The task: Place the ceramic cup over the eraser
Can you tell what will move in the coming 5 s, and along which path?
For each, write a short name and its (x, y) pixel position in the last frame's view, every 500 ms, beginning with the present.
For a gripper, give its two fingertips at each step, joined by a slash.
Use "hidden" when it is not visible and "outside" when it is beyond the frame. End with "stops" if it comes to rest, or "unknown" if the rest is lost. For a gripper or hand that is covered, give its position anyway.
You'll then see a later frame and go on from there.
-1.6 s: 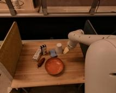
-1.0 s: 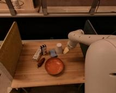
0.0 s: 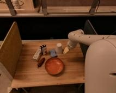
robot's right gripper: (64, 54)/(72, 47) (65, 49)/(72, 41) (64, 44)/(70, 36) (61, 47)/(67, 39) (60, 48)/(66, 40) (57, 49)/(62, 41) (56, 50)/(60, 42) (55, 51)/(59, 44) (57, 51)/(61, 45) (57, 50)/(60, 46) (59, 45)/(60, 45)

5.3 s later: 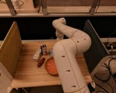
white ceramic cup: (60, 43) (60, 39) (56, 35) (50, 38) (49, 38) (47, 36) (44, 38) (43, 39) (43, 41) (43, 43) (43, 45)
robot's right gripper: (60, 42)/(60, 41) (60, 37)/(60, 36) (55, 34)/(56, 34) (49, 37)/(49, 36) (49, 37)/(49, 36) (46, 35)/(47, 34) (43, 36)/(43, 36) (42, 38)/(42, 37) (44, 40)/(44, 40) (44, 42)/(44, 41) (43, 43)/(43, 43)

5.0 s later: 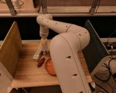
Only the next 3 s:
white ceramic cup: (43, 45) (44, 47) (44, 48) (44, 49) (44, 49) hidden hidden
robot's right gripper: (43, 43)/(43, 43) (44, 45)/(44, 45) (44, 45)/(44, 45) (44, 47)/(44, 47) (44, 46)/(44, 46) (44, 47)/(44, 47) (43, 48)/(44, 47)

